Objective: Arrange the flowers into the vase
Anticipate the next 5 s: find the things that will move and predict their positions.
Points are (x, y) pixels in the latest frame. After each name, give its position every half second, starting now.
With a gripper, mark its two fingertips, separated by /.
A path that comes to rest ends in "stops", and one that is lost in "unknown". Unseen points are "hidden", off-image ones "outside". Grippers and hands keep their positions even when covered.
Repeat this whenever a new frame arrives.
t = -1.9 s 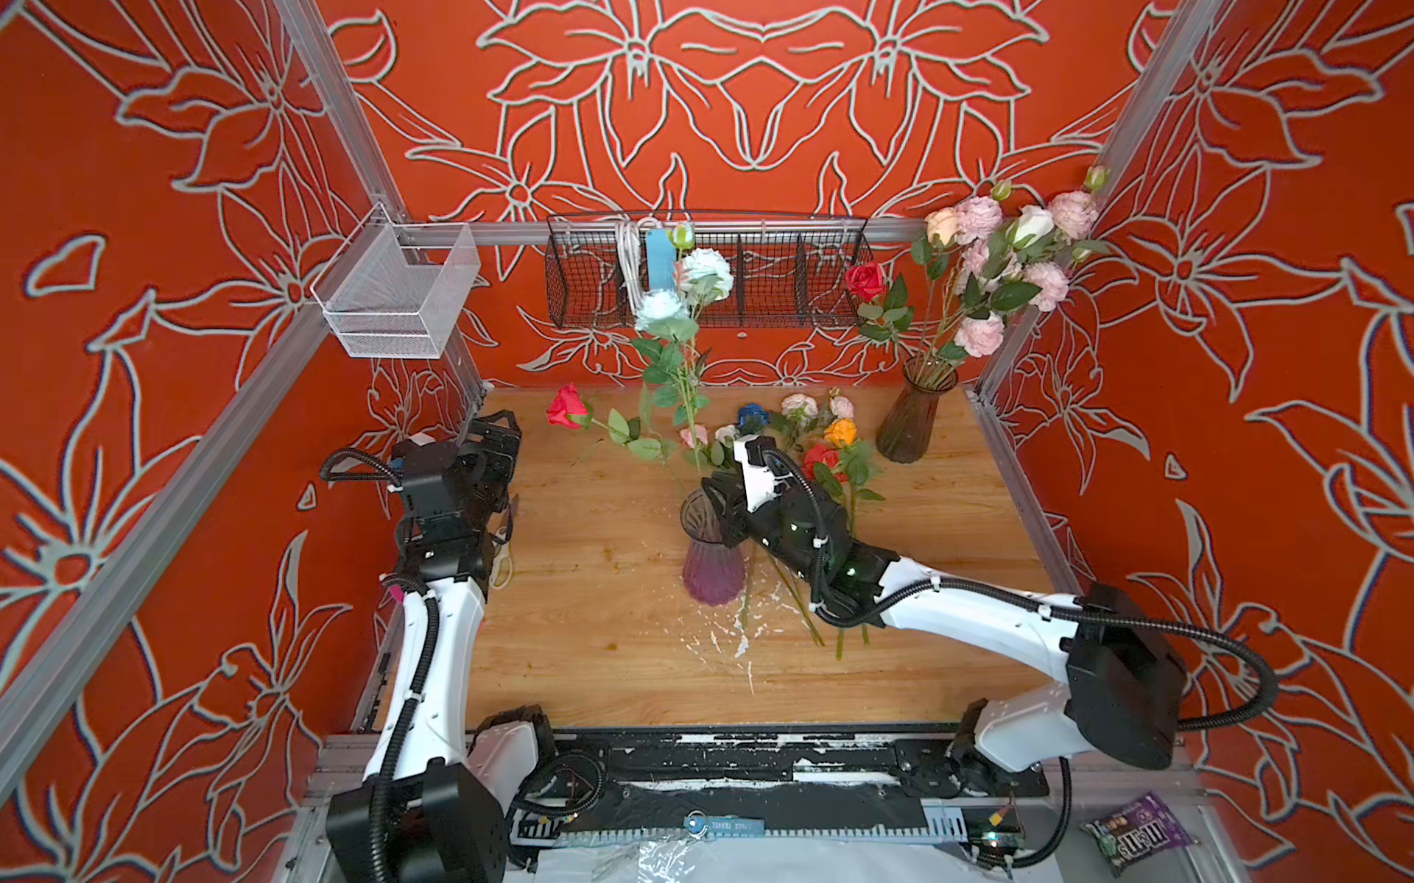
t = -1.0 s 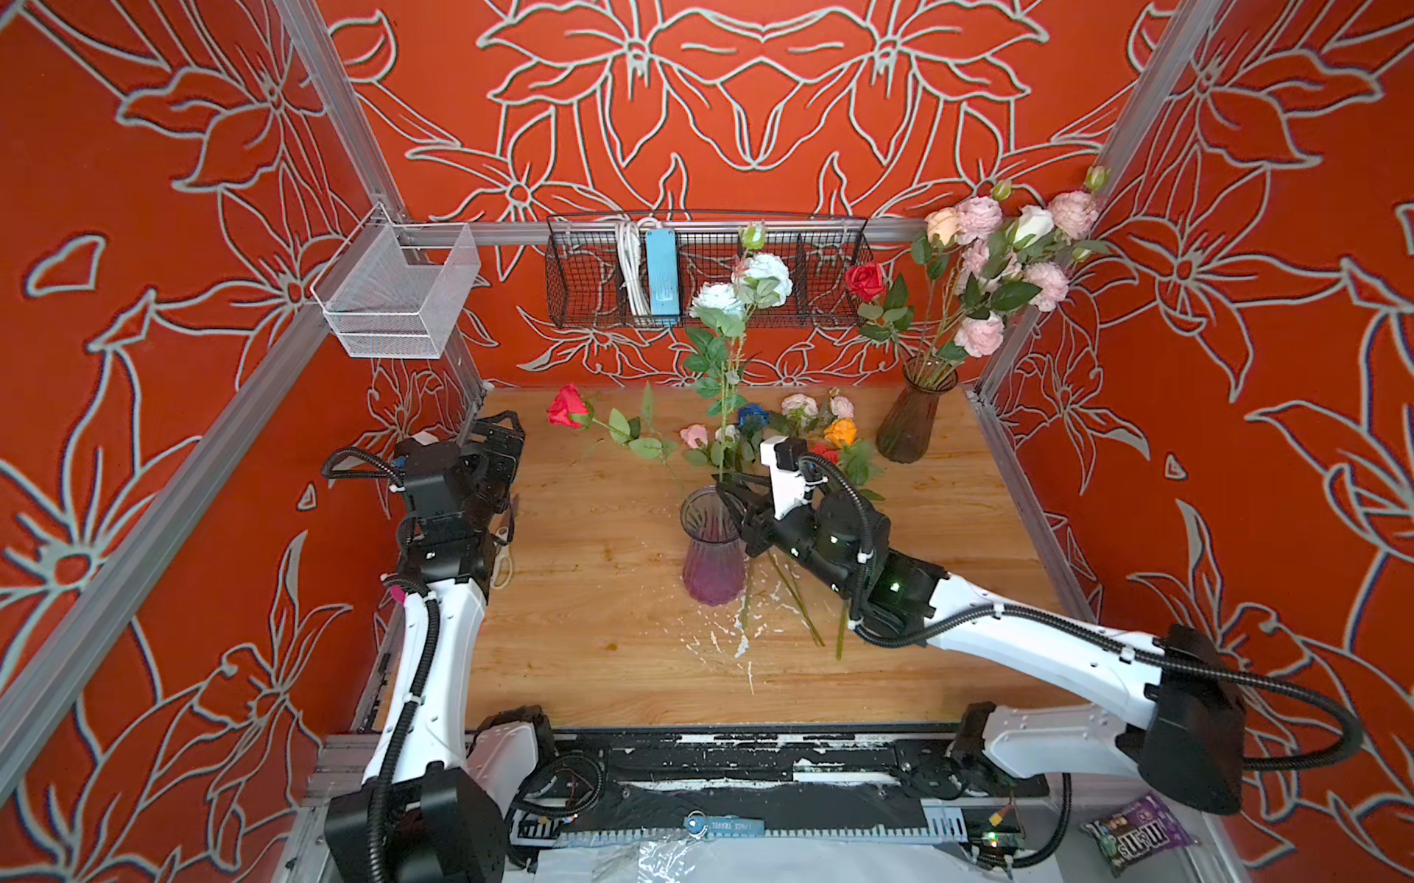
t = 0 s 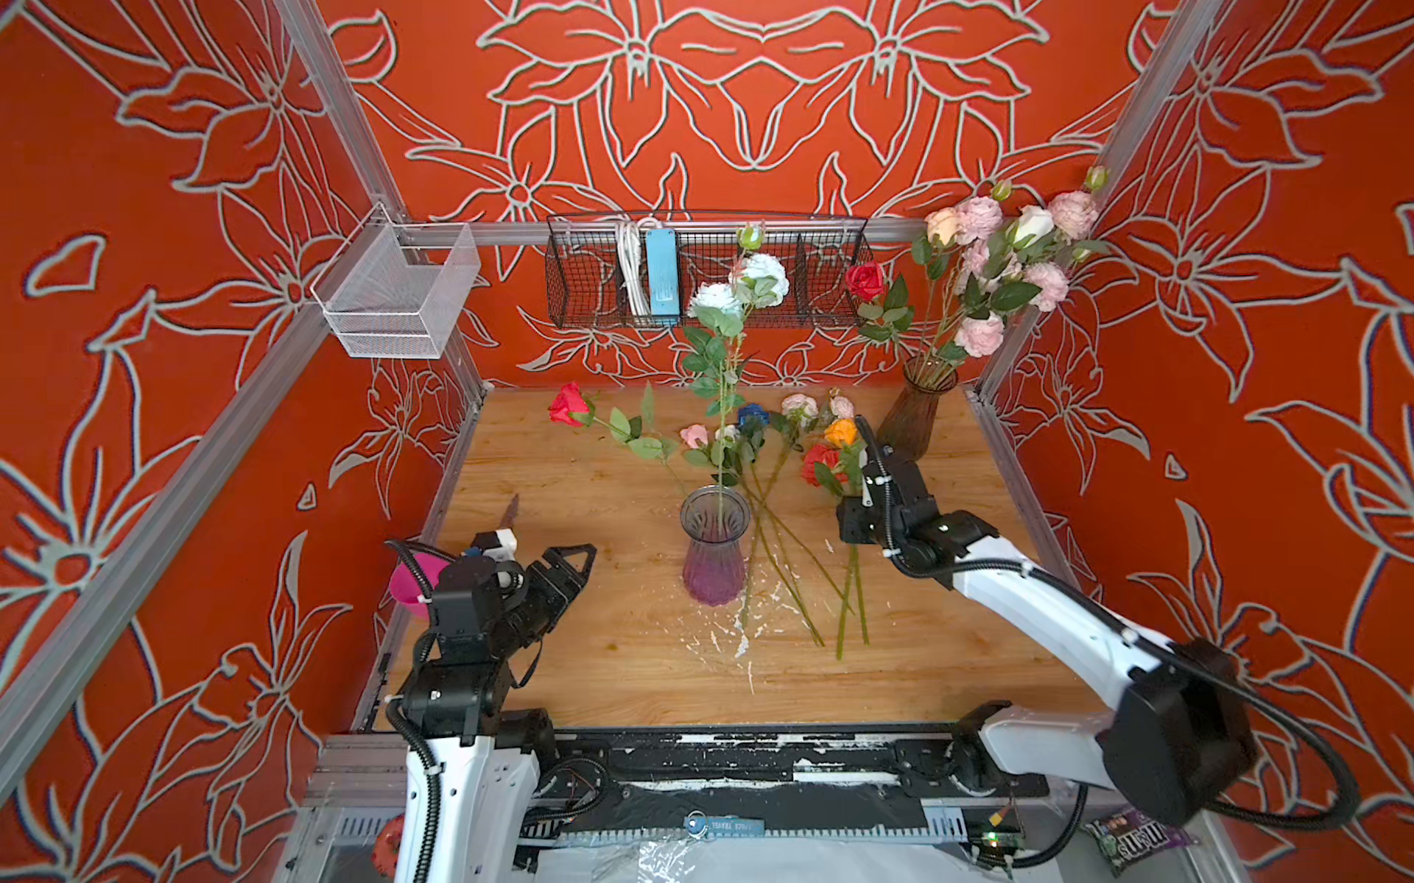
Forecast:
pale pink peony stem: (791, 466) (791, 466) (791, 466) (793, 457) (795, 446) (804, 459) (853, 439) (844, 423) (845, 384) (859, 323) (875, 253)
left gripper: (588, 545)/(594, 554) (647, 573)/(655, 582) (657, 575)/(664, 582) (653, 573)/(660, 580) (650, 572)/(656, 578) (652, 570)/(658, 576) (647, 552)/(654, 561) (630, 542)/(637, 550) (609, 524)/(618, 530) (608, 515)/(616, 521) (609, 532)/(616, 538)
right gripper: (840, 514)/(851, 506) (784, 487)/(797, 480) (770, 478)/(779, 471) (776, 480)/(784, 473) (784, 483)/(791, 477) (800, 532)/(809, 525) (835, 525)/(842, 519) (827, 511)/(834, 505) (822, 477)/(828, 471) (821, 429)/(828, 422) (820, 379)/(827, 373)

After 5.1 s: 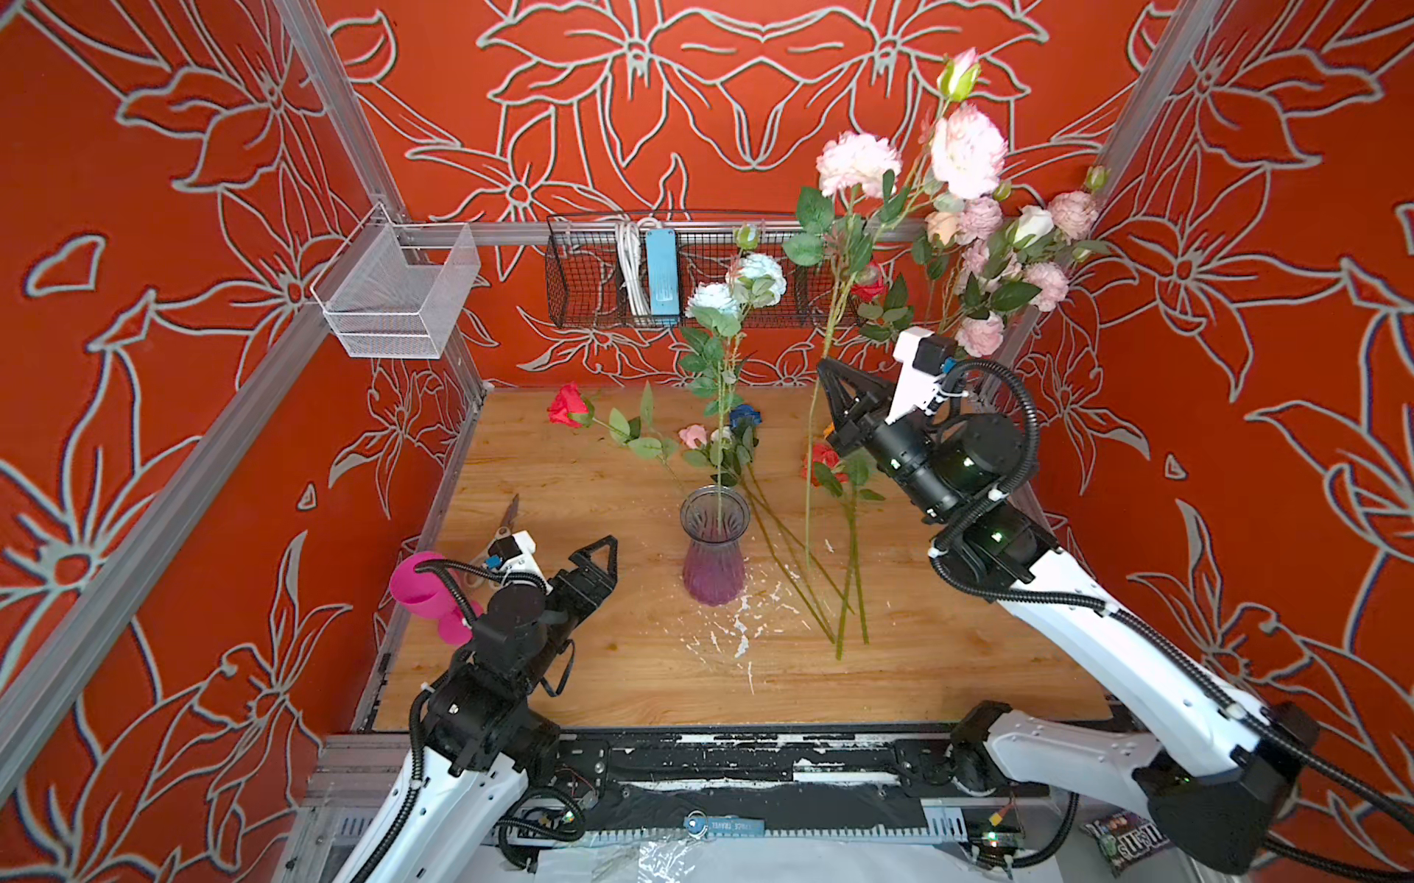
pale blue flower stem: (729, 355) (729, 355) (700, 359) (713, 360) (689, 358) stops
pale pink peony stem: (879, 234) (868, 170) (737, 301) (732, 363) (735, 367) (745, 372) stops
left gripper: (610, 536)/(616, 543) (612, 543)/(619, 550) (614, 547)/(621, 554) (618, 546)/(627, 552) (619, 547)/(627, 554) (620, 552)/(629, 560) (628, 558)/(636, 567) (650, 556)/(658, 566) stops
right gripper: (820, 366)/(826, 360) (780, 307)/(789, 300) (704, 408)/(713, 401) (699, 453)/(710, 446) (708, 459)/(727, 447) (727, 468)/(748, 453) (768, 480)/(790, 467) (799, 494)/(817, 485) (770, 501)/(783, 493) (765, 503)/(776, 497) (787, 496)/(799, 488)

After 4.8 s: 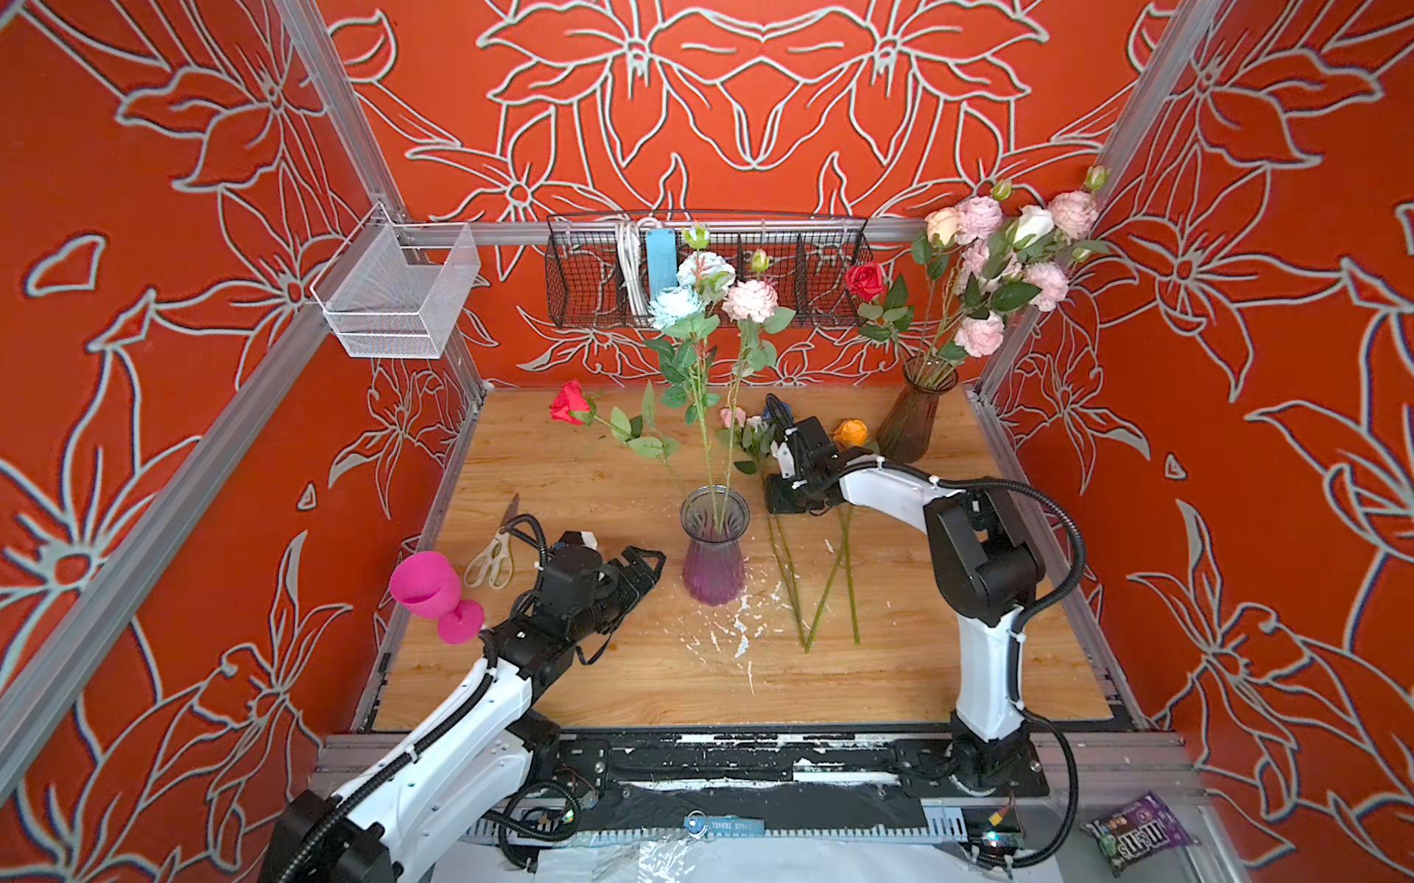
yellow rose: (842, 506) (842, 506) (842, 506) (848, 503) (857, 475) (862, 468) (879, 375) (831, 274) (723, 361) (704, 398) (696, 413)
left gripper: (656, 550)/(665, 558) (656, 547)/(663, 556) (658, 550)/(665, 558) (647, 552)/(654, 558) (645, 552)/(652, 561) (643, 547)/(650, 556) (625, 554)/(632, 563) (618, 543)/(642, 554) (627, 541)/(650, 551) (650, 539)/(661, 549) (656, 545)/(663, 552)
right gripper: (767, 501)/(778, 494) (811, 490)/(824, 481) (848, 501)/(862, 494) (844, 501)/(853, 494) (855, 483)/(864, 477) (859, 503)/(866, 497) (857, 433)/(866, 426) (799, 352)/(807, 345) (742, 417)/(753, 410) (794, 460)/(815, 451) (834, 499)/(848, 491)

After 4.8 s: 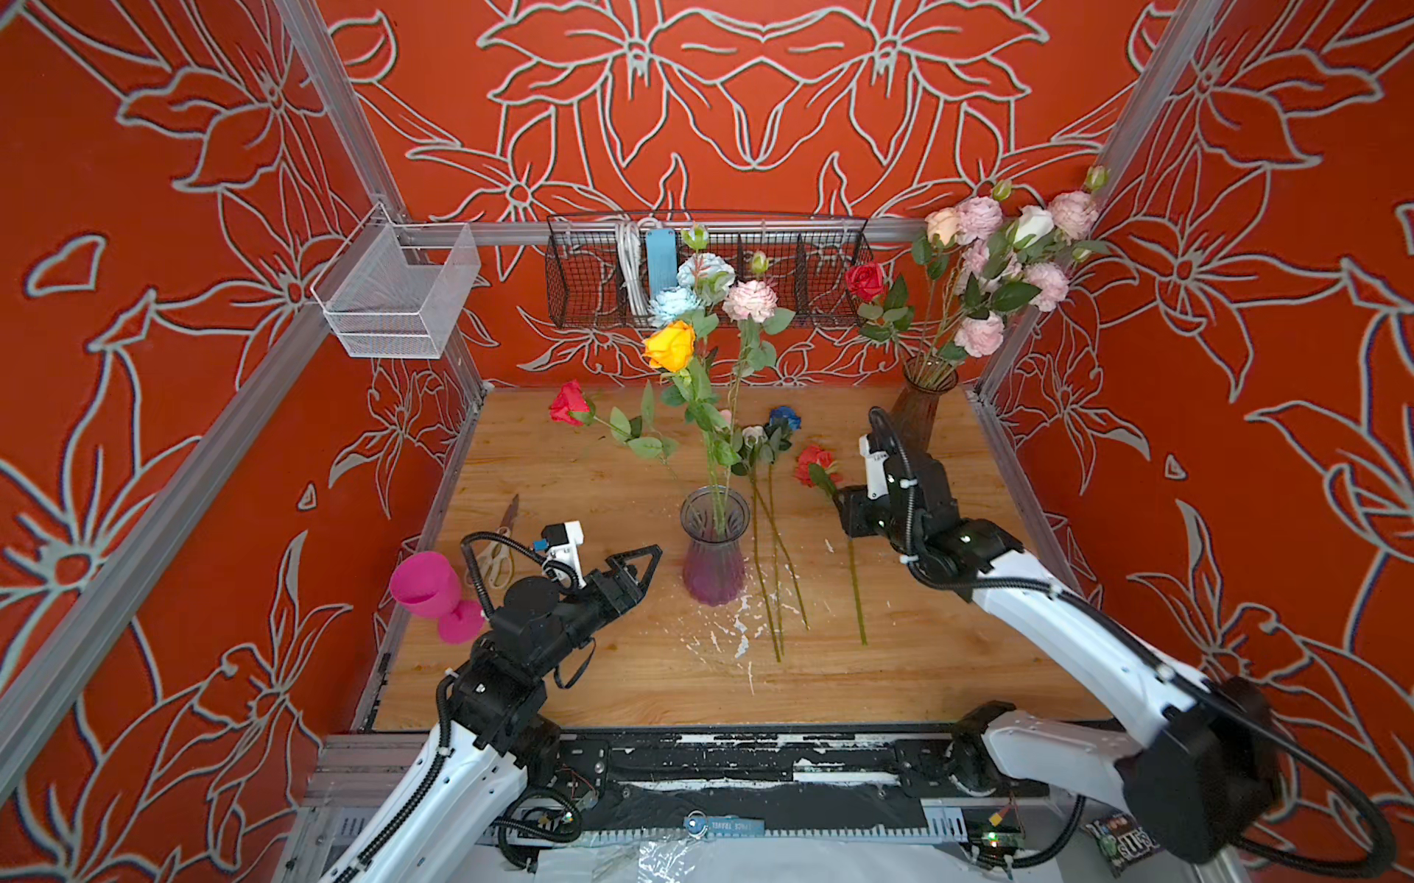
orange-red rose: (833, 519) (829, 516) (828, 514) (837, 509) (848, 499) (864, 459) (860, 412) (825, 355) (777, 336) (727, 394) (722, 465)
left gripper: (654, 545)/(661, 552) (659, 544)/(665, 552) (665, 541)/(672, 547) (658, 537)/(666, 544) (647, 534)/(654, 541) (622, 538)/(630, 544) (609, 534)/(616, 539) (607, 532)/(614, 539) (603, 545)/(610, 552) stops
right gripper: (835, 499)/(851, 490) (831, 499)/(845, 491) (828, 499)/(837, 492) (840, 504)/(847, 497) (853, 501)/(859, 494) (864, 469)/(872, 463) (857, 428)/(865, 422) (821, 376)/(829, 369) (776, 355)/(784, 349) (730, 402)/(742, 392) (742, 457)/(763, 440)

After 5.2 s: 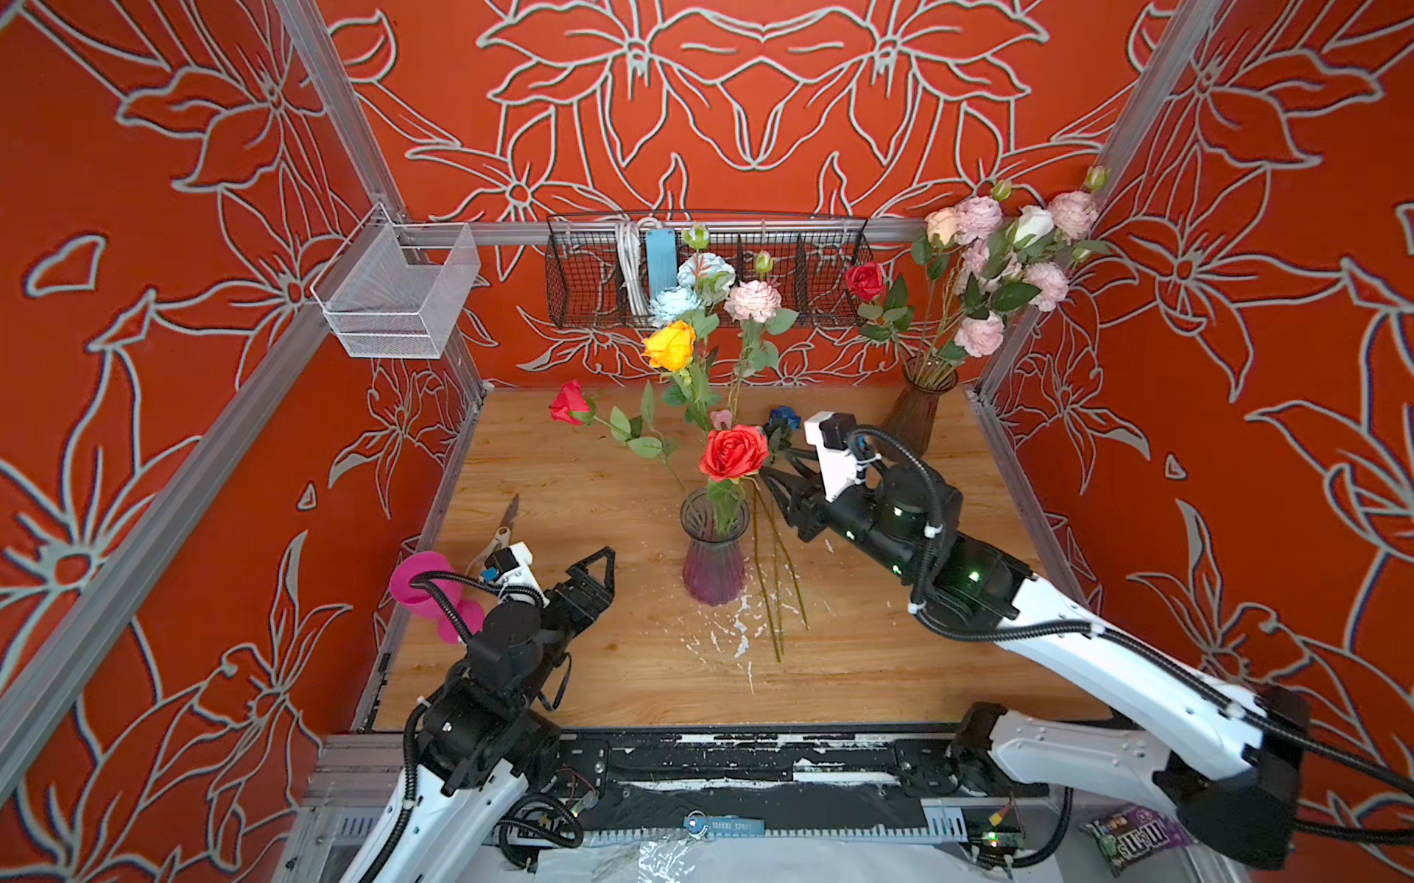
blue rose: (775, 499) (775, 499) (775, 499) (775, 499) (787, 484) (815, 448) (843, 412) (824, 367) (725, 302) (664, 308) (668, 387)
left gripper: (608, 547)/(614, 554) (612, 552)/(621, 558) (615, 550)/(623, 557) (617, 548)/(626, 555) (621, 545)/(632, 551) (626, 539)/(642, 545) (631, 533)/(652, 538) (634, 528)/(660, 533) (597, 528)/(630, 525) stops
right gripper: (758, 472)/(782, 453) (809, 483)/(837, 470) (791, 484)/(813, 474) (773, 485)/(788, 477) (771, 482)/(781, 476) (791, 474)/(801, 468) (812, 466)/(821, 460) (795, 450)/(803, 443) (707, 406)/(716, 400) (661, 395)/(670, 389) (671, 439)/(682, 430)

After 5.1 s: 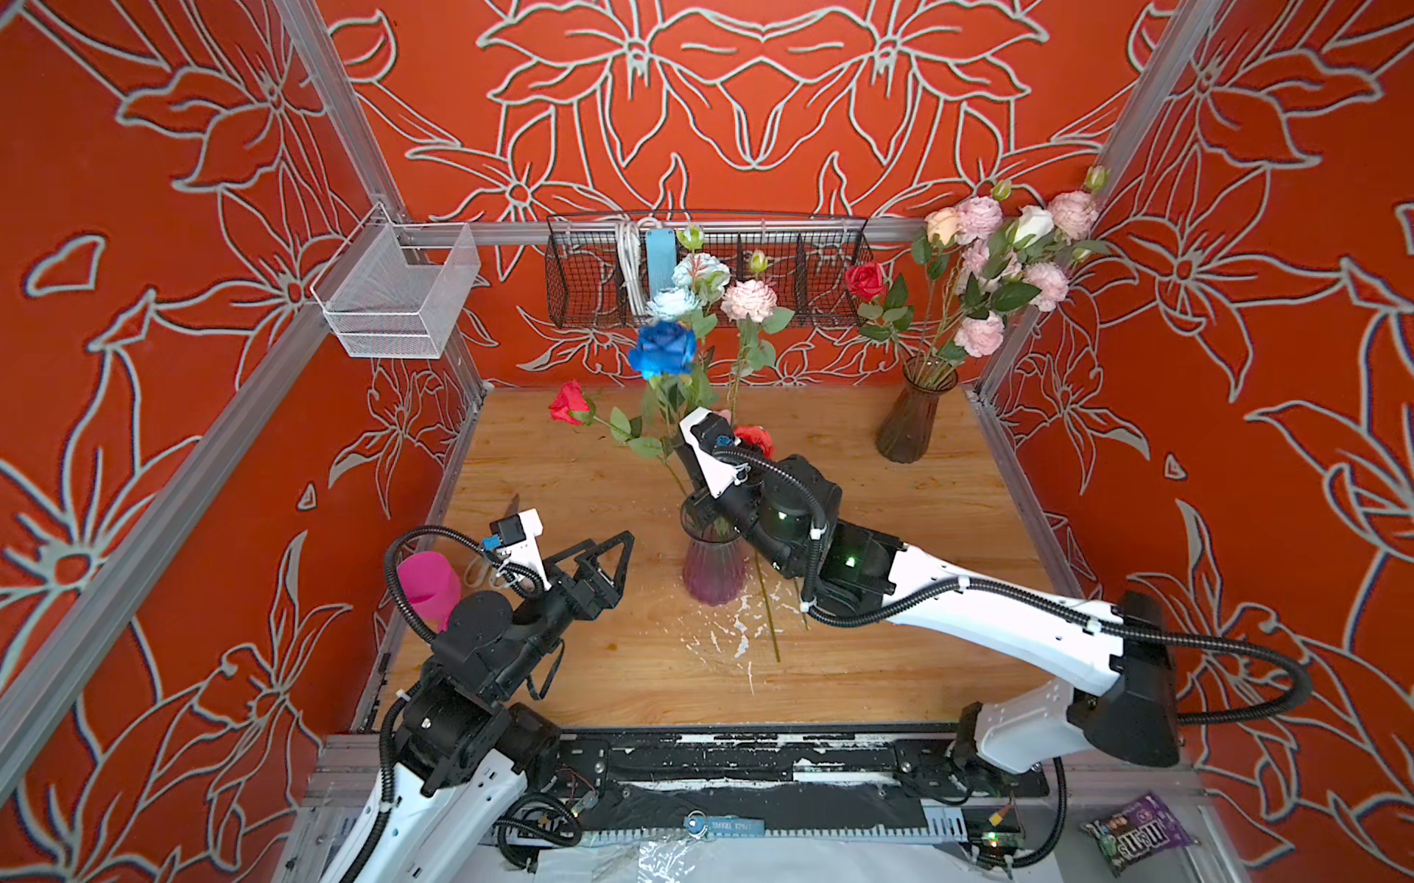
orange-red rose: (736, 481) (751, 486) (779, 492) stops
blue rose: (672, 406) (669, 411) (650, 421) (608, 446) stops
white rose: (762, 525) (762, 525) (762, 525) (762, 525) (762, 525) (763, 525) (764, 525) (769, 512) (816, 494) (890, 475) (886, 472)
left gripper: (594, 539)/(632, 534) (610, 530)/(650, 523) (606, 531)/(646, 526) (610, 536)/(648, 530) (621, 543)/(650, 539) (634, 541)/(654, 542) (647, 539)/(658, 545) (650, 537)/(658, 544) (648, 537)/(656, 545) (645, 539)/(652, 547) (658, 556)/(678, 563)
right gripper: (676, 450)/(687, 441) (689, 435)/(714, 428) (797, 433)/(819, 418) (861, 455)/(879, 447) (832, 499)/(843, 488) (797, 500)/(808, 491) (761, 501)/(772, 494) (761, 489)/(770, 483) (807, 483)/(815, 476) (877, 481)/(884, 475) (868, 486)/(877, 479)

